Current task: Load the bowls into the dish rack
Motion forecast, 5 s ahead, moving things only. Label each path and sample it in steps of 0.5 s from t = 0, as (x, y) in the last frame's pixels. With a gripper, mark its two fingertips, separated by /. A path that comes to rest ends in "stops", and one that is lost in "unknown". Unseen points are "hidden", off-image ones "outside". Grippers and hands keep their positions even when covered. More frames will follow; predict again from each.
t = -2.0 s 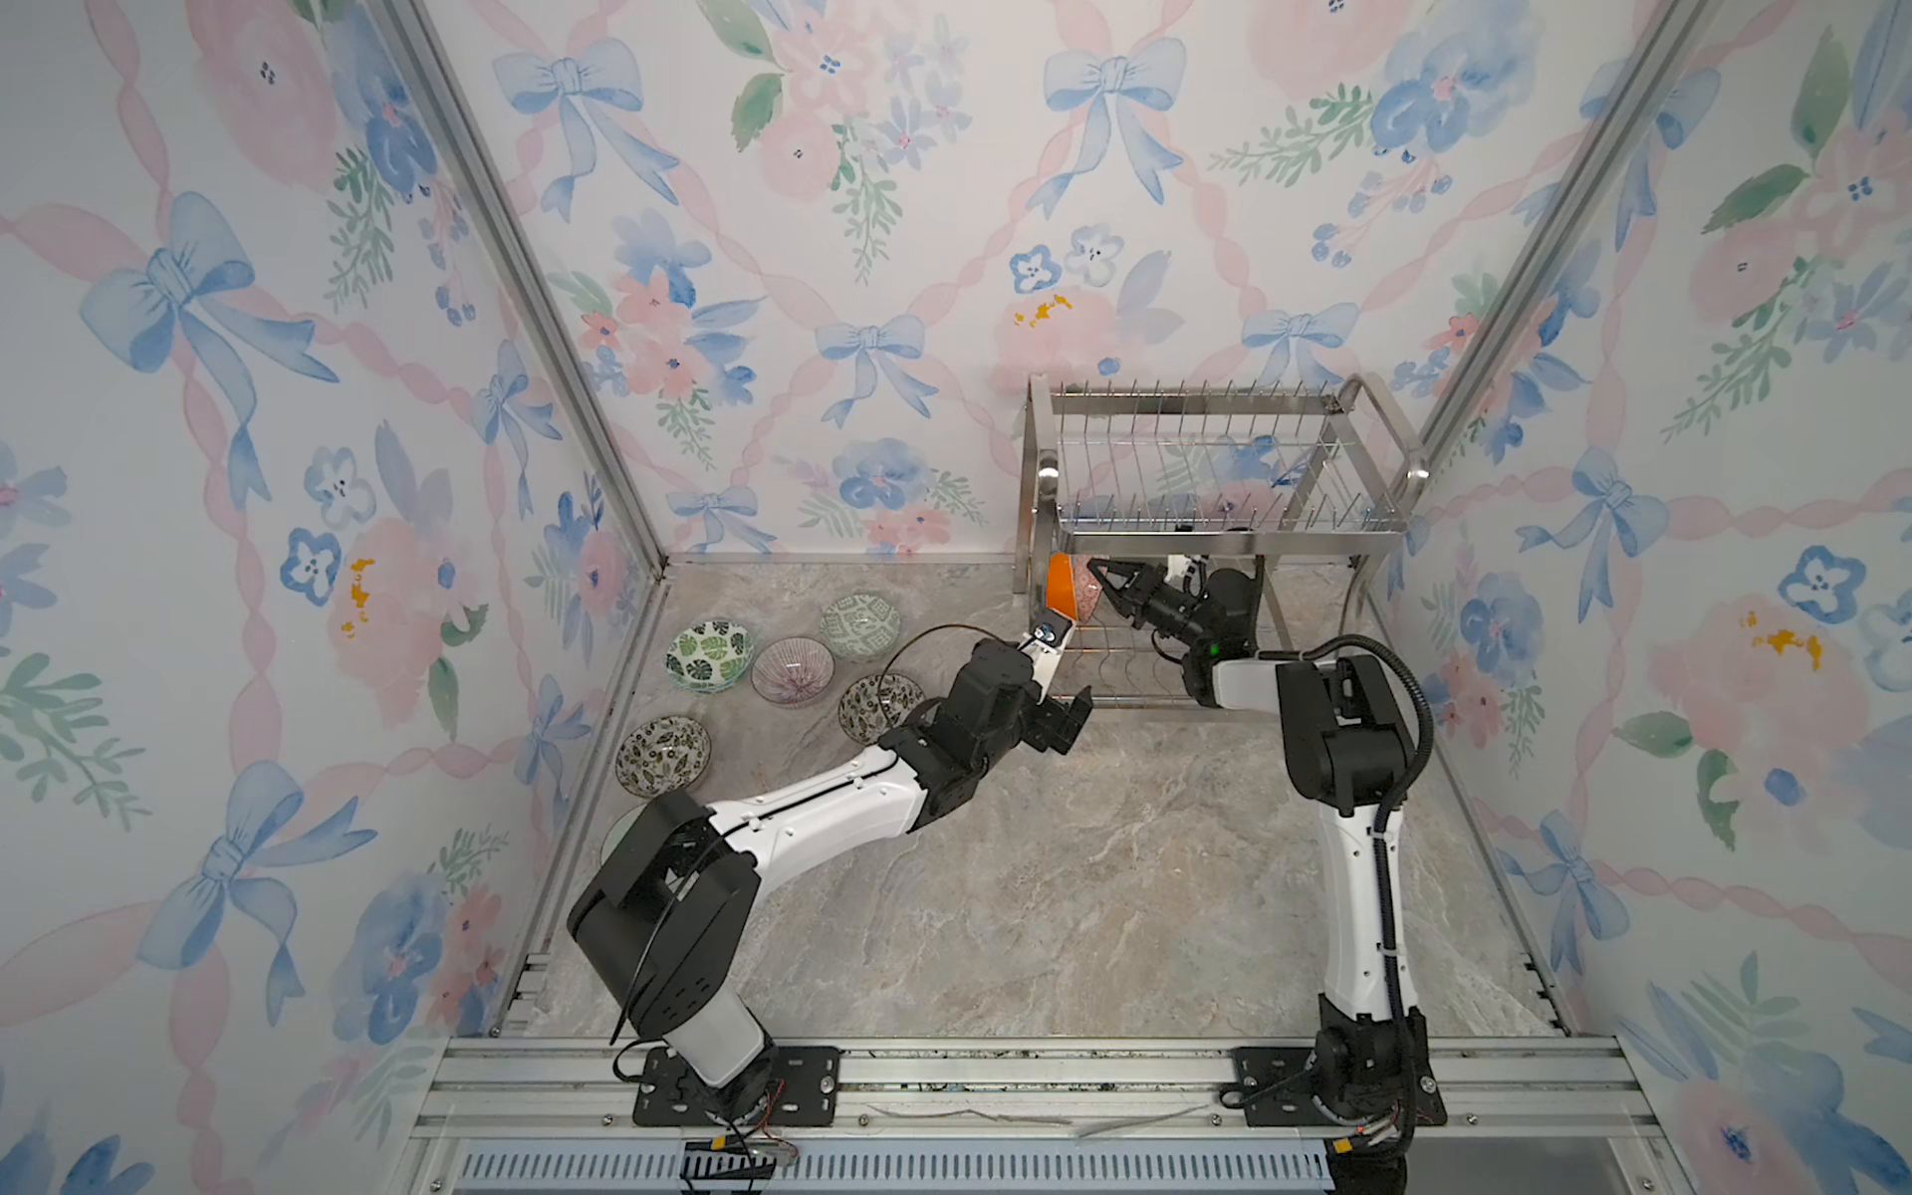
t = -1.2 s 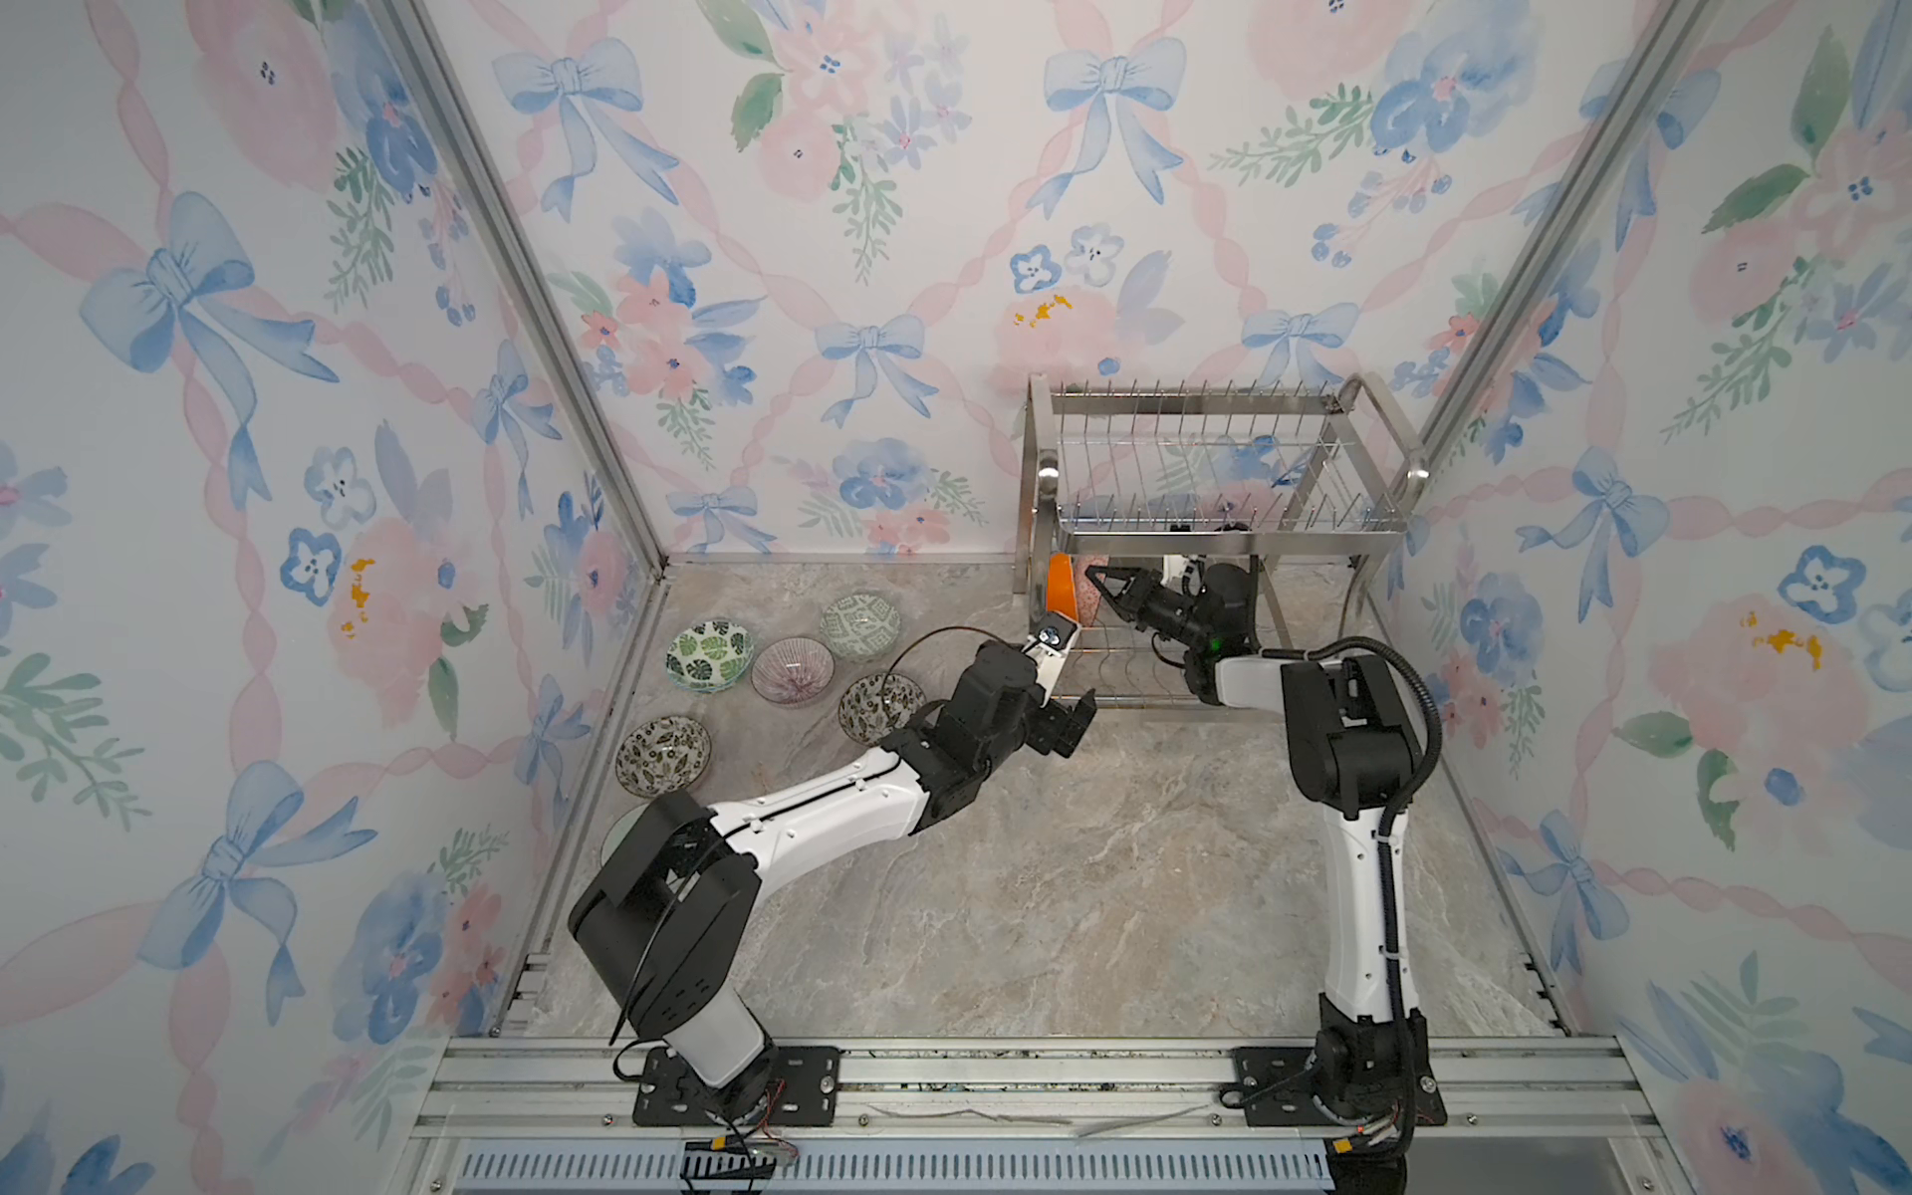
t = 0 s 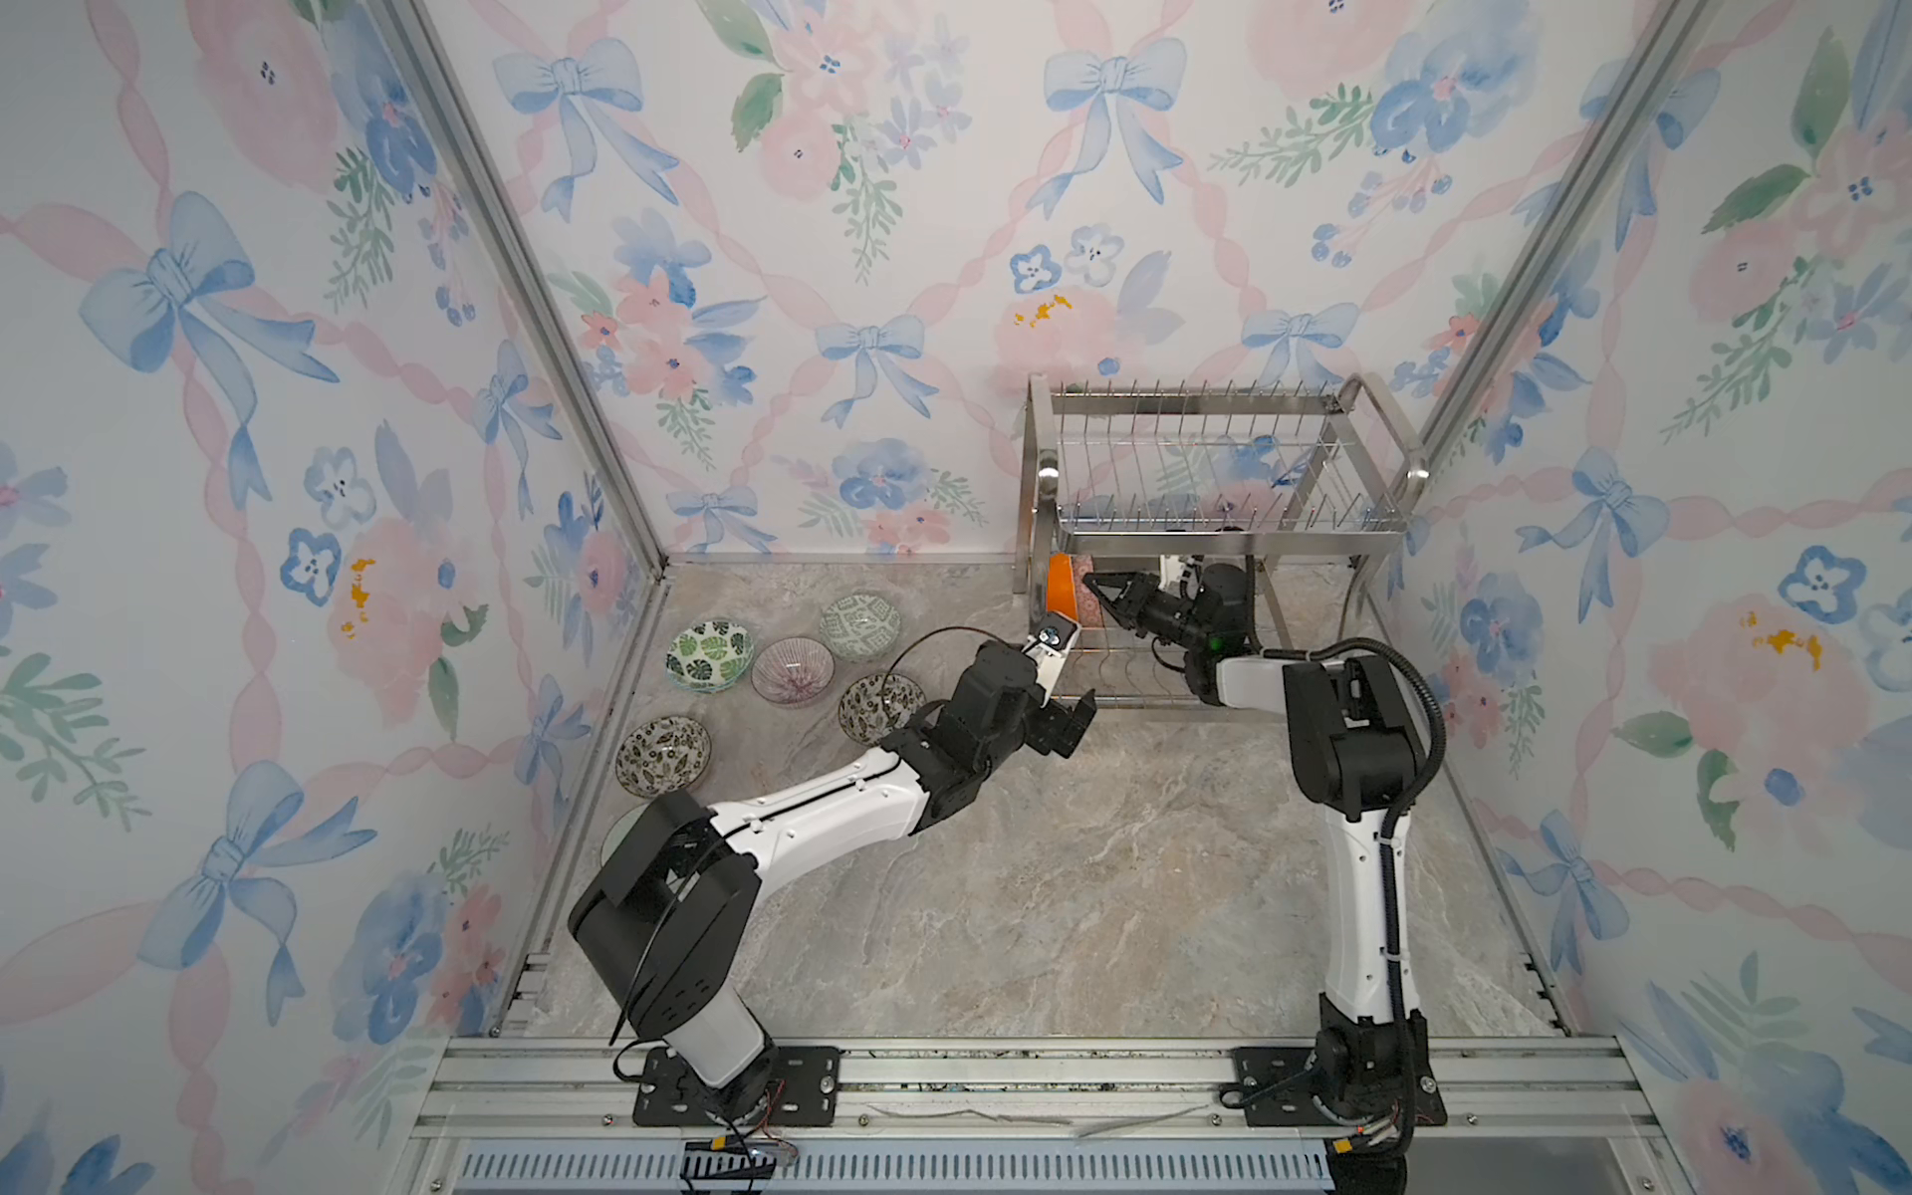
robot's left gripper: (1025, 651)/(1092, 694) (1026, 651)/(1092, 694) (1026, 652)/(1092, 695) (1025, 649)/(1092, 693) (1014, 645)/(1083, 687) (948, 656)/(1025, 679) (794, 697)/(871, 684) (815, 743)/(879, 719) (831, 734)/(873, 717) (839, 736)/(861, 728) (851, 728)/(853, 727)
robot's right gripper: (1083, 577)/(1085, 582) (1084, 583)/(1088, 590) (1095, 589)/(1100, 597) (1111, 600)/(1118, 611) (1129, 628)/(1141, 644) (1125, 648)/(1155, 651) (1059, 730)/(1117, 704) (1048, 759)/(1113, 722) (1025, 760)/(1090, 715) (1035, 751)/(1102, 708) (1038, 752)/(1106, 710)

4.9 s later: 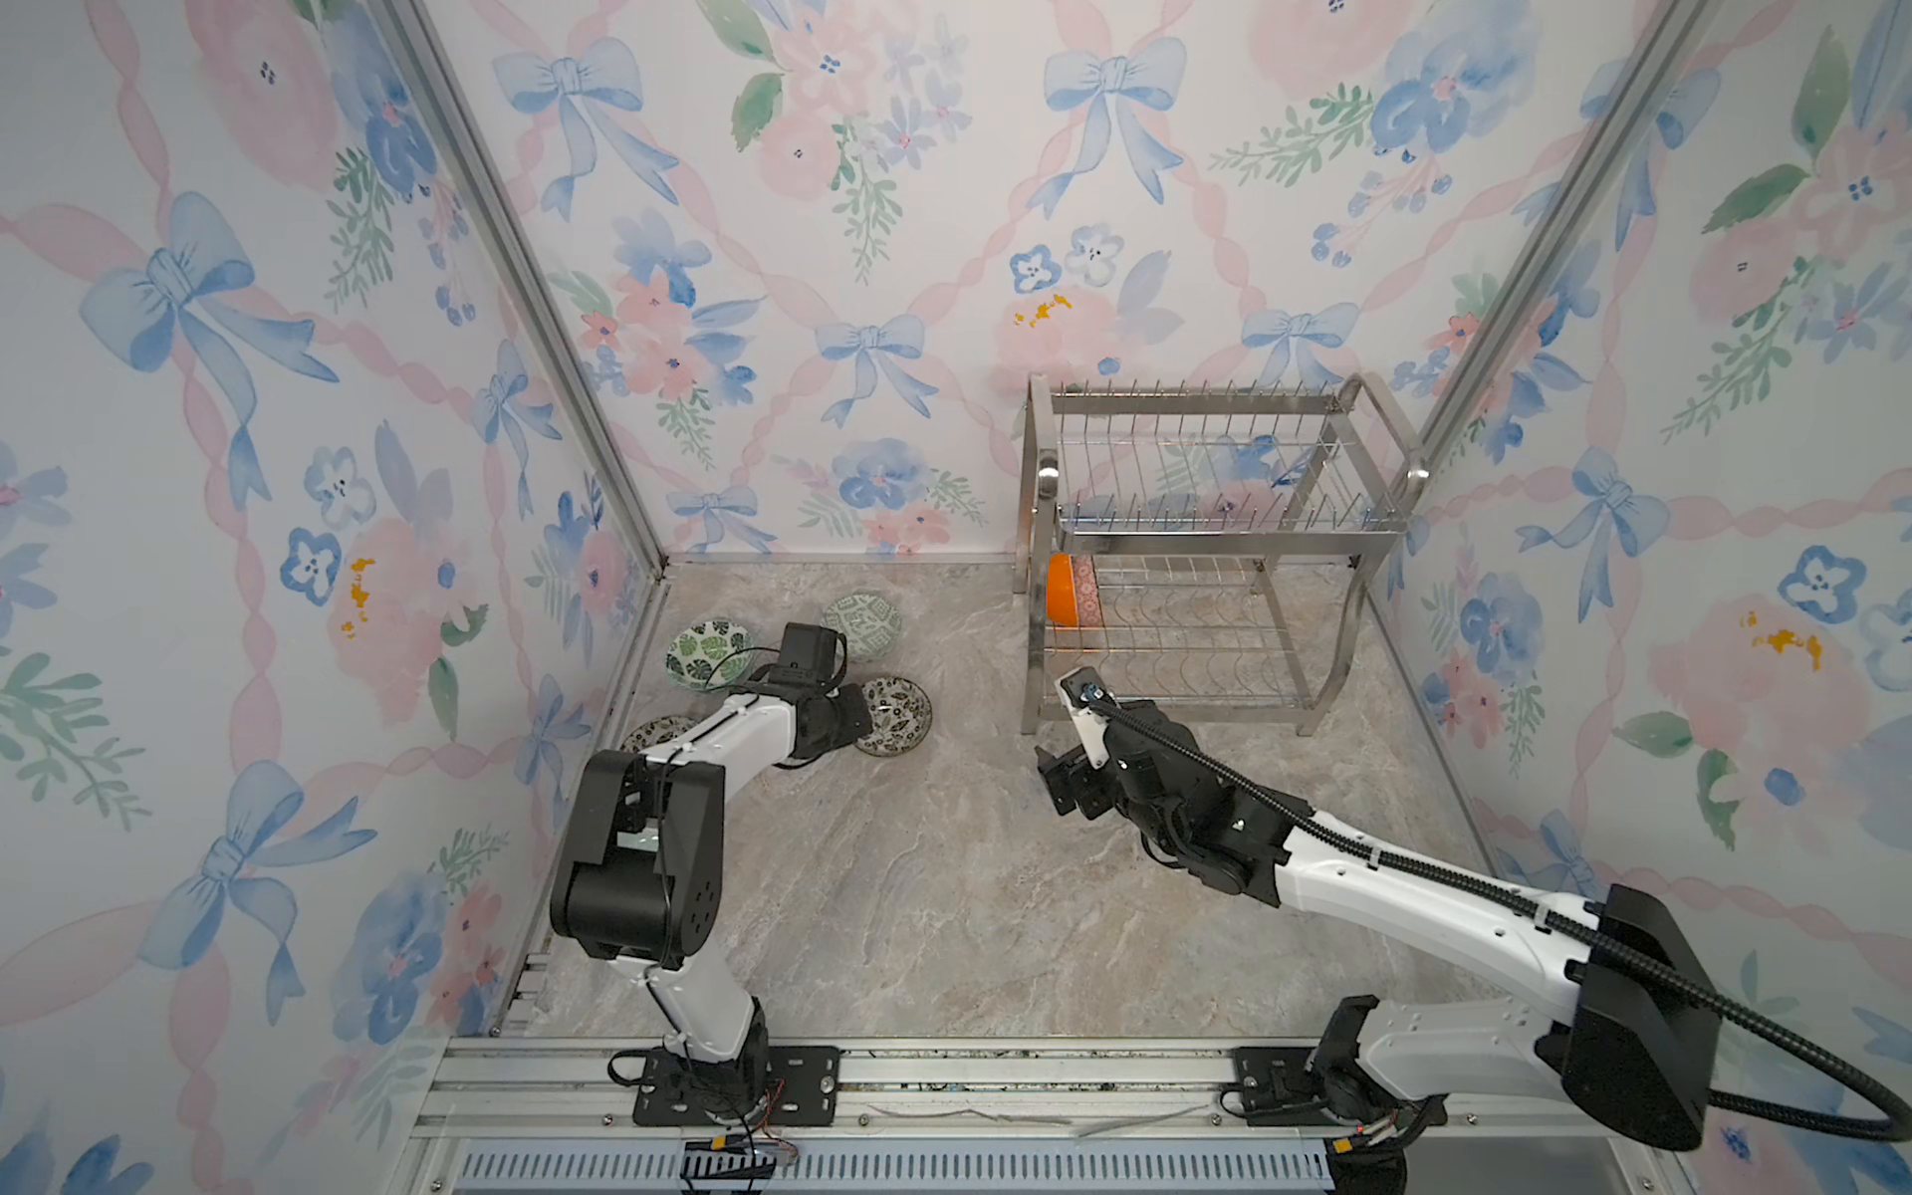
black floral bowl with pink outside: (887, 714) (907, 734) (974, 772) (1049, 794) (1094, 788) (1098, 786) (1096, 786) (1096, 786) hidden hidden hidden
robot's left gripper: (851, 728)/(853, 727) (860, 737)/(863, 736) (925, 774)/(927, 774) (1020, 783)/(1022, 783) (1060, 778)/(1062, 779) (1055, 765)/(1078, 770) (985, 730)/(1055, 740) (896, 705)/(974, 710) (862, 762)/(938, 764) (869, 790)/(936, 779) (878, 797)/(940, 780)
robot's right gripper: (1038, 752)/(1106, 710) (1042, 749)/(1112, 709) (1083, 738)/(1157, 705) (1154, 734)/(1233, 716) (1151, 748)/(1228, 729) (1145, 752)/(1222, 732) (1141, 760)/(1217, 739) (1083, 786)/(1155, 751) (1034, 782)/(1105, 746) (1016, 811)/(1084, 785) (1034, 800)/(1069, 789)

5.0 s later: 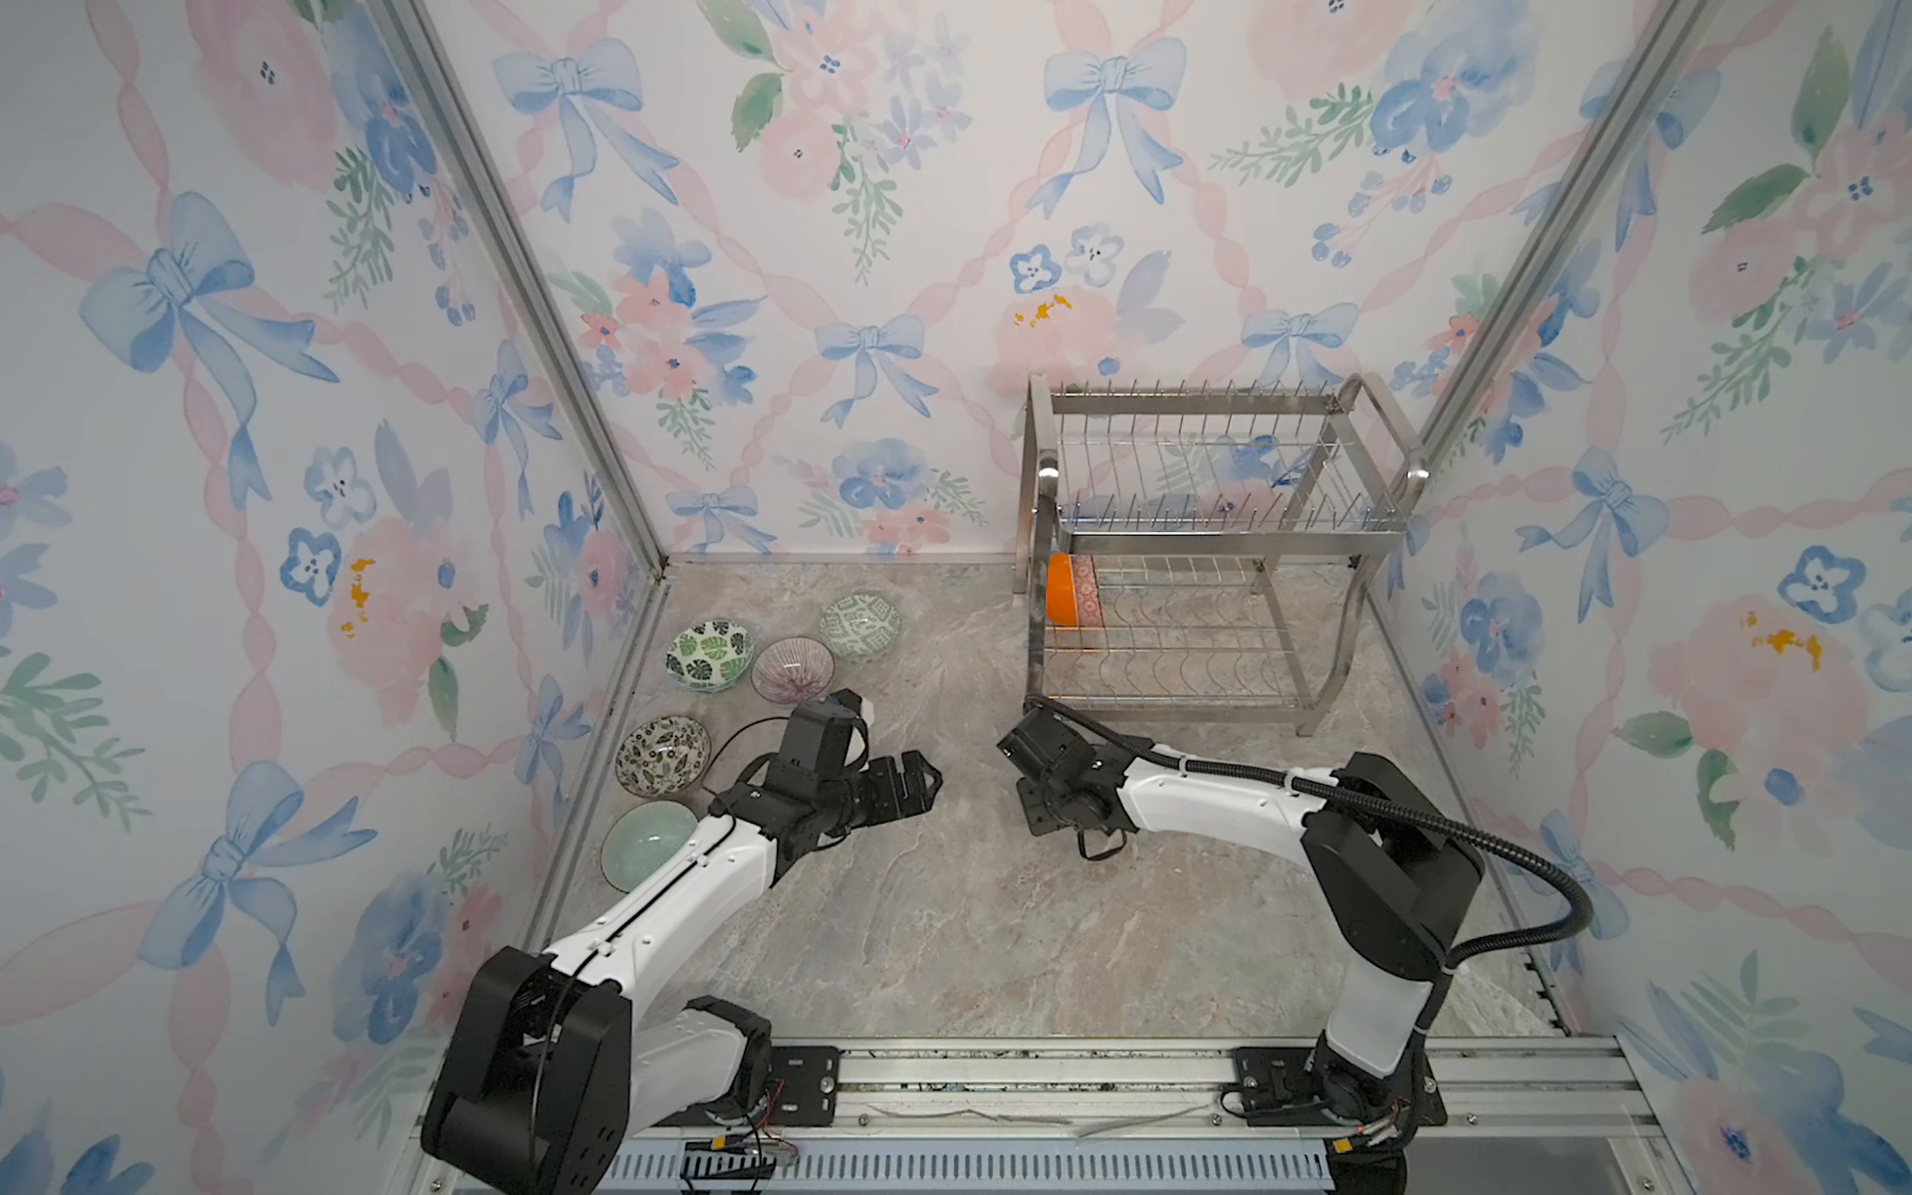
black floral bowl with pink outside: hidden hidden hidden hidden (1168, 705) (1186, 674) (1196, 654) (1178, 632) (1149, 608) (1131, 589) (1120, 589)
robot's left gripper: (878, 797)/(940, 780) (879, 803)/(941, 783) (880, 804)/(942, 783) (889, 796)/(951, 778) (964, 753)/(1033, 765) (1005, 718)/(1074, 748) (1050, 700)/(1111, 747) (1068, 693)/(1125, 746) (1077, 680)/(1130, 738) (1068, 675)/(1120, 733) (1054, 666)/(1107, 721)
robot's right gripper: (1036, 800)/(1069, 789) (1050, 791)/(1059, 788) (1055, 786)/(1061, 784) (1072, 767)/(1078, 766) (1114, 720)/(1120, 719) (1135, 682)/(1140, 683) (1152, 658)/(1156, 659) (1146, 632)/(1150, 633) (1137, 594)/(1140, 595) (1130, 561)/(1131, 562) (1118, 562)/(1118, 564)

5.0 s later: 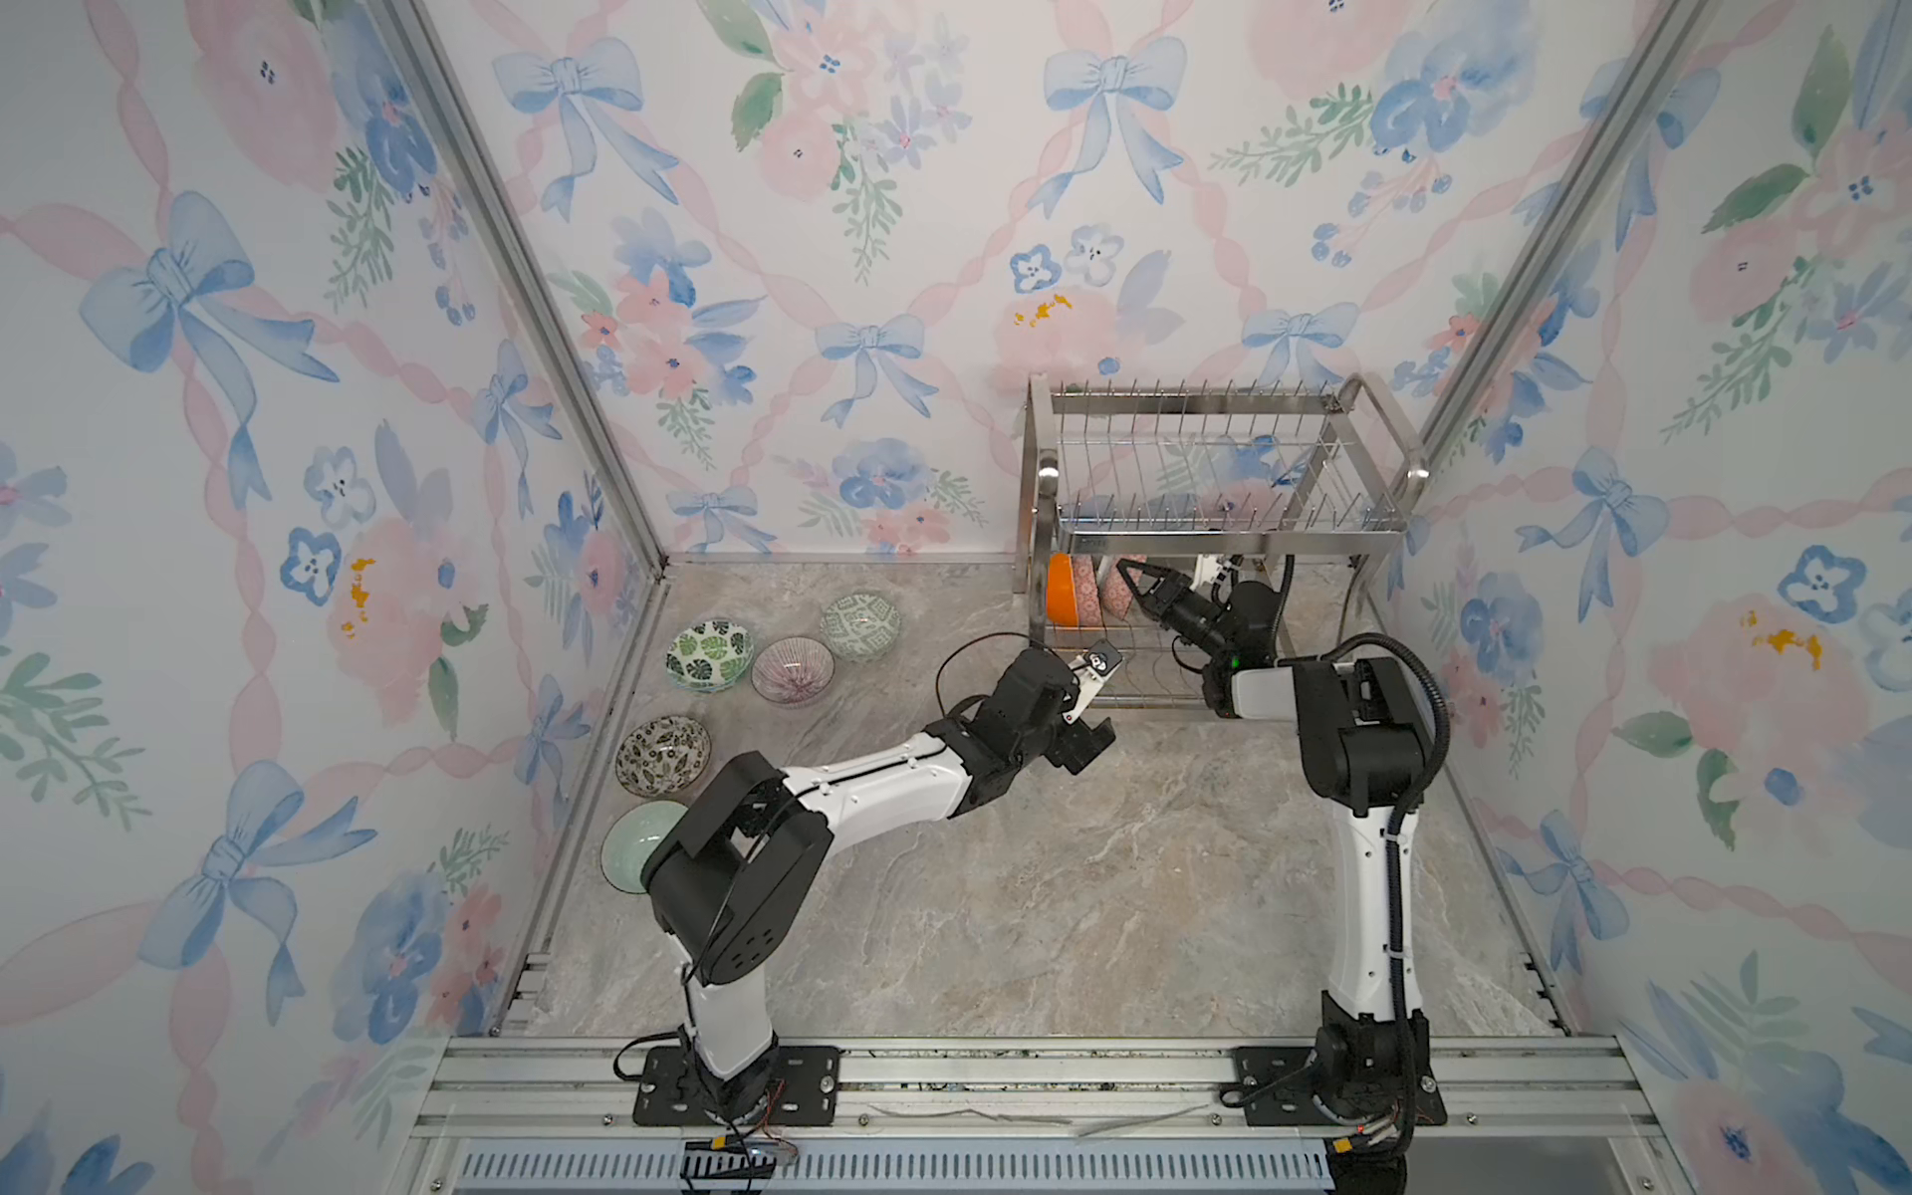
robot's left gripper: (1055, 666)/(1107, 722) (1055, 666)/(1108, 722) (1054, 665)/(1106, 721) (1053, 665)/(1106, 720) (1052, 666)/(1105, 721) (1052, 665)/(1105, 719) (1050, 667)/(1104, 721) (1049, 654)/(1106, 708) (1026, 662)/(1089, 712) (972, 678)/(1043, 712) (859, 674)/(936, 683)
robot's right gripper: (1118, 562)/(1119, 564) (1110, 560)/(1110, 561) (1107, 569)/(1107, 571) (1105, 571)/(1106, 573) (1104, 571)/(1106, 574) (1105, 570)/(1107, 575) (1109, 569)/(1112, 574) (1127, 572)/(1130, 578) (1143, 595)/(1147, 602) (1151, 626)/(1160, 633) (1112, 670)/(1147, 664)

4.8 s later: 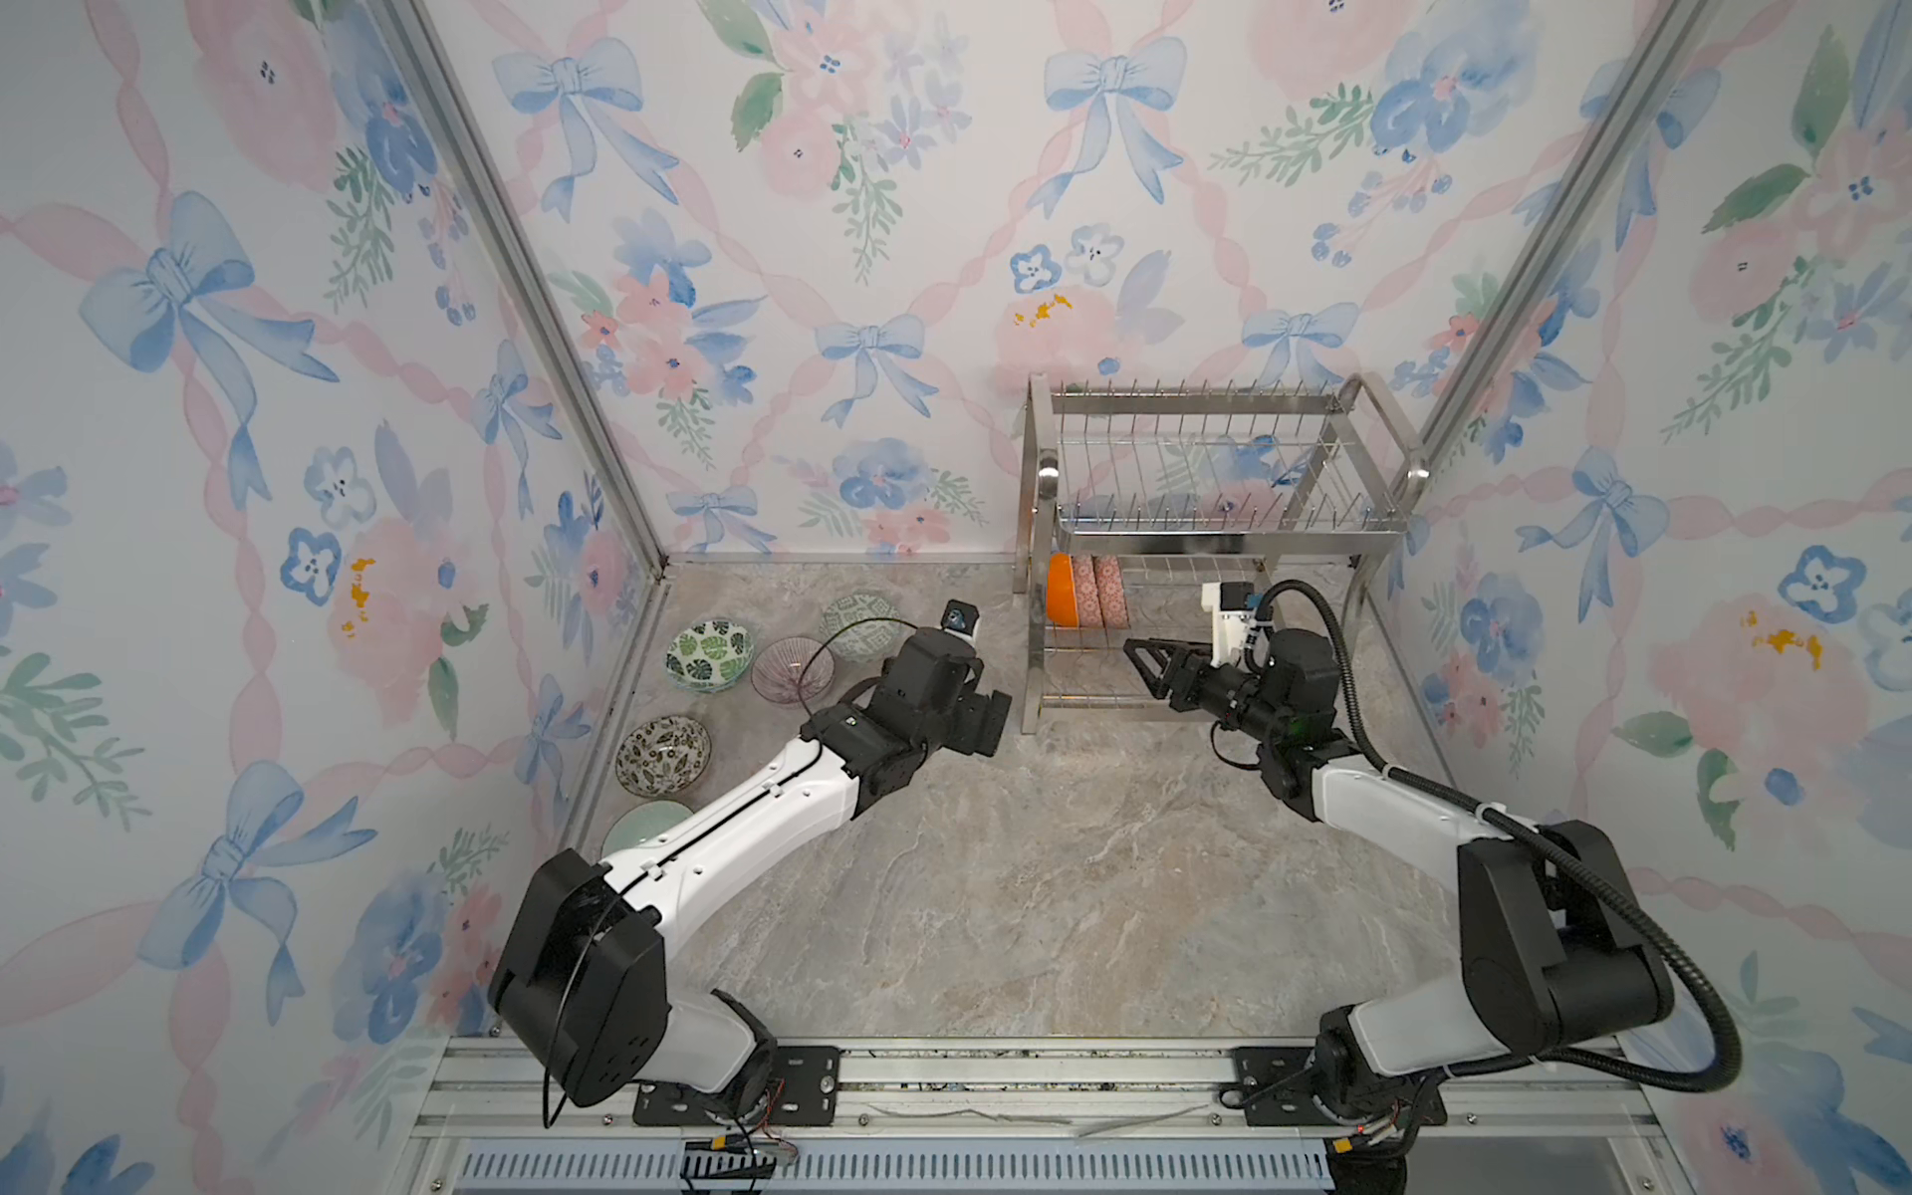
plain pale green bowl: (651, 845) (651, 845) (651, 845) (651, 845) (651, 845) (651, 845) (651, 845) (653, 845) (666, 842) (718, 826) (871, 761)
robot's left gripper: (923, 677)/(997, 702) (780, 687)/(857, 673) (727, 724)/(806, 705) (672, 768)/(750, 737) (687, 808)/(740, 777) (687, 830)/(729, 803) (685, 828)/(709, 812) (692, 822)/(695, 820) (710, 818)/(713, 817) (765, 804)/(768, 803) (924, 752)/(927, 753)
robot's right gripper: (1125, 645)/(1147, 645) (1105, 684)/(1162, 671) (1110, 688)/(1180, 671) (1102, 695)/(1173, 675) (1097, 689)/(1168, 669) (1101, 693)/(1172, 675) (1104, 691)/(1176, 674) (1106, 689)/(1177, 673) (1115, 685)/(1187, 672) (1130, 677)/(1204, 670) (1174, 679)/(1251, 683)

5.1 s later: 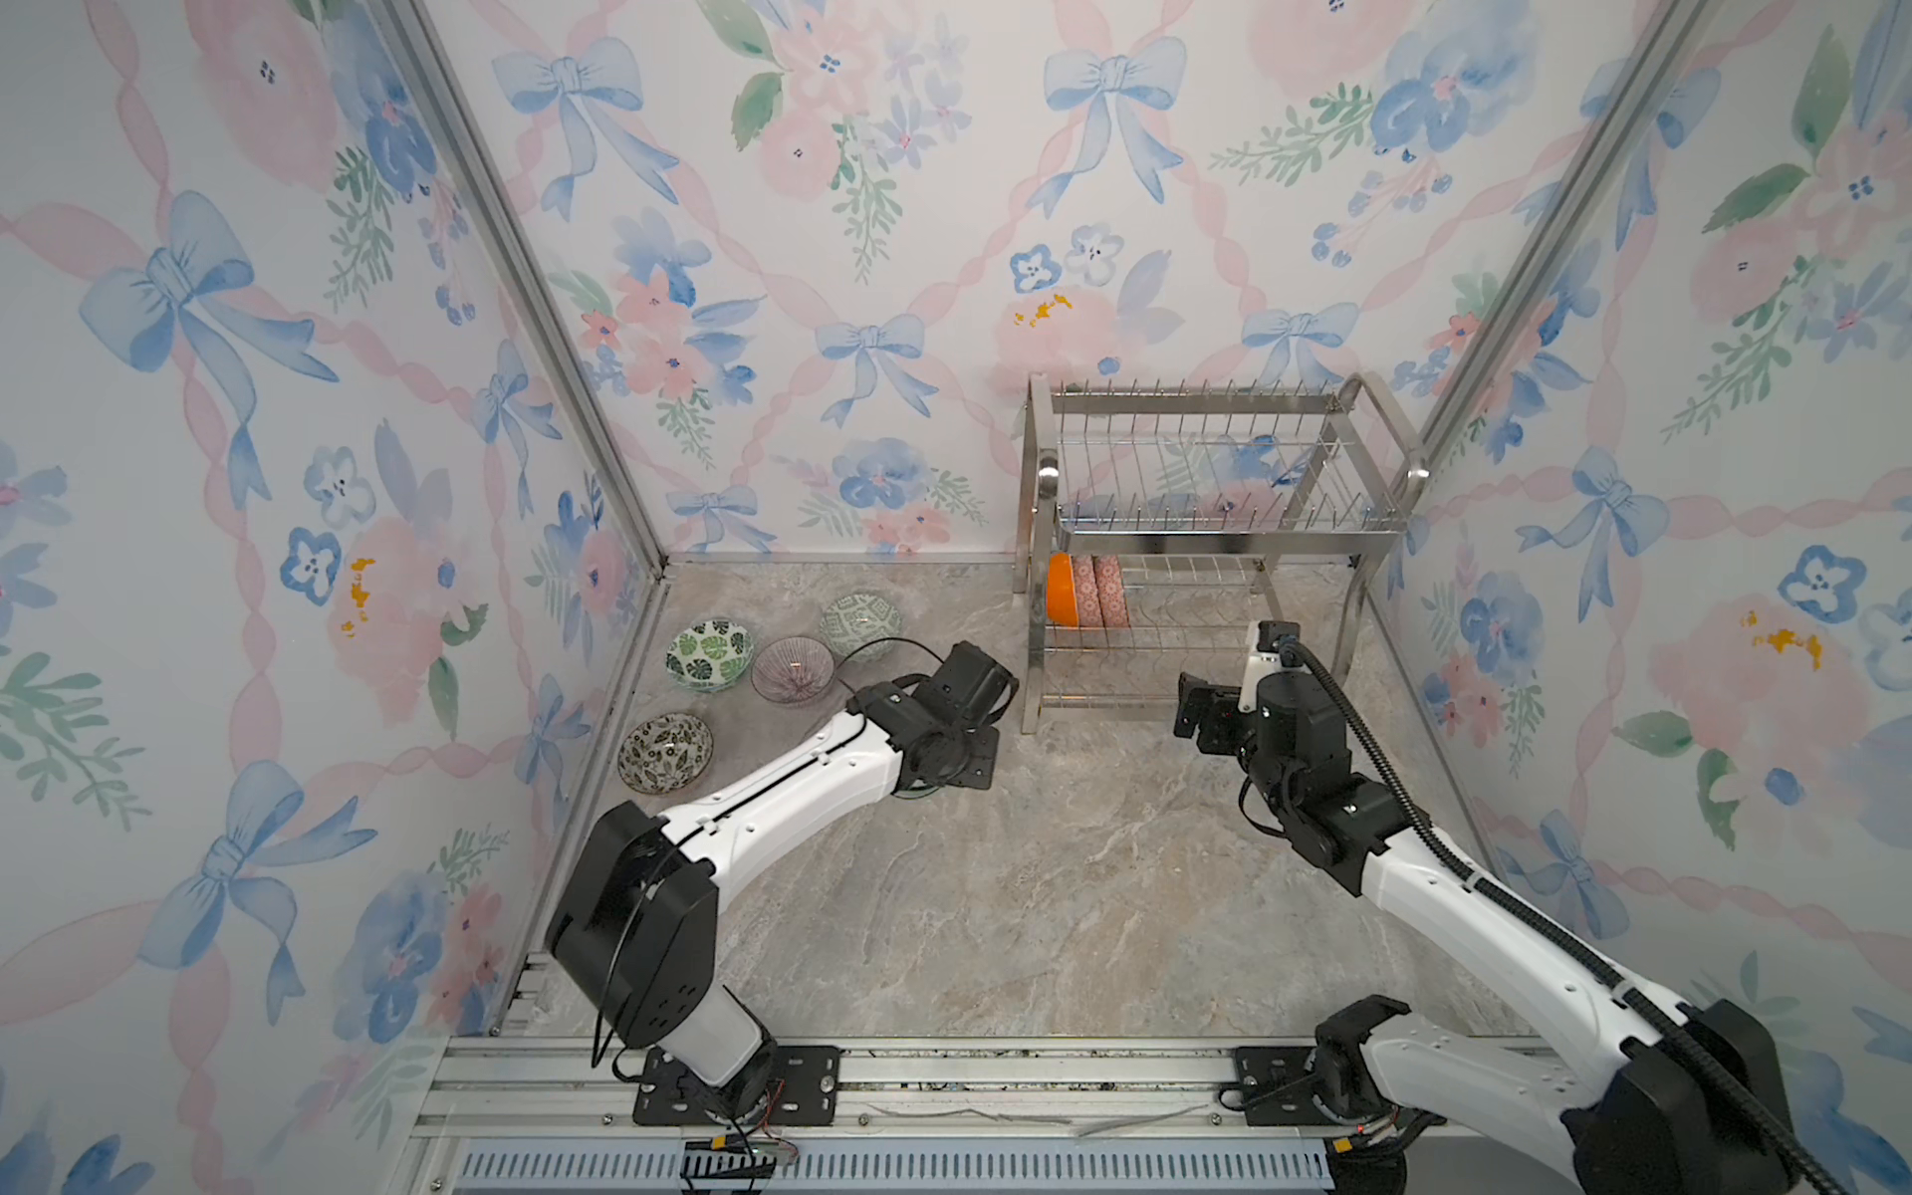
plain pale green bowl: (914, 759) (996, 769) (1060, 776) (1058, 774) (1058, 774) (1058, 774) (1058, 774) (1058, 774) (1058, 774) hidden hidden
robot's left gripper: (962, 759)/(964, 760) (1055, 788)/(1058, 789) (1088, 788)/(1090, 789) (1088, 788)/(1097, 792) (1079, 773)/(1114, 789) (969, 684)/(1047, 704) (874, 727)/(951, 745) (818, 757)/(890, 744) (836, 796)/(892, 769) (846, 808)/(894, 776) (847, 807)/(893, 774)
robot's right gripper: (1184, 679)/(1261, 685) (1255, 690)/(1326, 721) (1244, 689)/(1313, 719) (1242, 687)/(1312, 716) (1240, 676)/(1311, 703) (1180, 679)/(1262, 681) (1158, 686)/(1243, 669) (1083, 705)/(1162, 684) (1012, 768)/(1080, 746) (990, 789)/(1042, 773) (1003, 795)/(1025, 788)

